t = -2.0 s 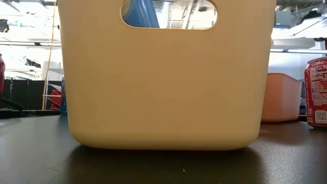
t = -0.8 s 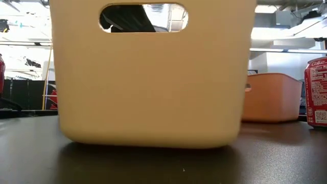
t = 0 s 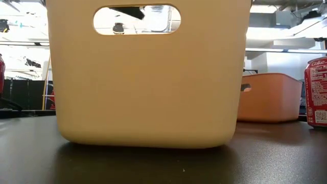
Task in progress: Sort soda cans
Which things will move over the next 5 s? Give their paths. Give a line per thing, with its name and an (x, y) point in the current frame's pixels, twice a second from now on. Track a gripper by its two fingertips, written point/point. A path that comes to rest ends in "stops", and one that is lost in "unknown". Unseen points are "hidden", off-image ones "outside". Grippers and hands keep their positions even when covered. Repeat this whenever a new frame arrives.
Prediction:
left gripper: (123, 13)/(142, 19) (97, 46)/(115, 43) (100, 72)/(120, 72) (95, 82)/(116, 82) (95, 90)/(115, 90) (95, 94)/(115, 94) (93, 89)/(114, 89) (92, 81)/(112, 81) (89, 74)/(109, 74) (79, 66)/(100, 66) (77, 66)/(97, 66)

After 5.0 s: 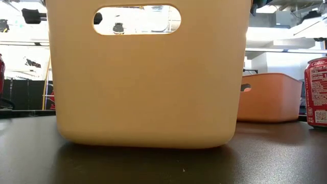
left gripper: (77, 66)/(97, 66) (83, 72)/(103, 72) (87, 77)/(108, 77) (90, 80)/(111, 80) (96, 82)/(117, 82) (103, 86)/(123, 86) (106, 91)/(127, 91) (107, 94)/(128, 94) (106, 95)/(126, 95) (103, 95)/(123, 95) (98, 95)/(118, 95)

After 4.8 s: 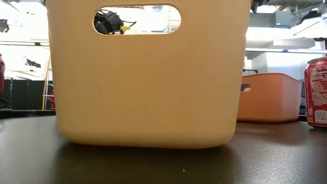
left gripper: (100, 95)/(120, 95) (95, 95)/(116, 95) (91, 95)/(111, 95) (86, 96)/(107, 96) (82, 97)/(102, 97) (82, 96)/(103, 96) (92, 87)/(112, 87) (105, 88)/(125, 88) (118, 89)/(138, 89) (114, 96)/(134, 96) (110, 97)/(131, 97)

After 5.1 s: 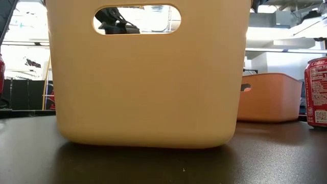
left gripper: (110, 97)/(130, 97) (97, 87)/(118, 87) (84, 89)/(104, 89) (79, 93)/(100, 93) (79, 96)/(100, 96) (79, 97)/(100, 97) (79, 90)/(100, 90) (83, 83)/(104, 83) (97, 83)/(117, 83) (110, 86)/(130, 86) (116, 90)/(137, 90)

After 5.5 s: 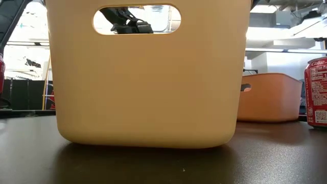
left gripper: (123, 95)/(143, 95) (123, 95)/(143, 95) (114, 84)/(135, 84) (111, 68)/(129, 65) (108, 61)/(126, 56) (104, 61)/(122, 56) (101, 61)/(119, 56) stops
right gripper: outside outside outside (184, 74)/(204, 74) (181, 82)/(201, 82) (177, 91)/(198, 91) (172, 90)/(192, 90) (153, 82)/(174, 82) (135, 81)/(156, 81) (135, 86)/(155, 86) (141, 93)/(161, 93)

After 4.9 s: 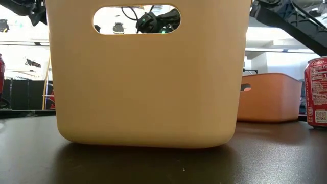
left gripper: (100, 61)/(118, 56) (100, 61)/(118, 56) (100, 67)/(119, 65) (100, 73)/(120, 73) (101, 78)/(121, 78) (102, 83)/(122, 83) (102, 88)/(123, 88) (104, 96)/(125, 96) (105, 95)/(125, 95) (102, 89)/(123, 89) (97, 89)/(118, 89)
right gripper: (141, 92)/(161, 92) (143, 95)/(163, 95) (150, 86)/(171, 86) (159, 78)/(180, 78) (178, 73)/(197, 73) (196, 68)/(214, 68) (199, 66)/(217, 66) stops

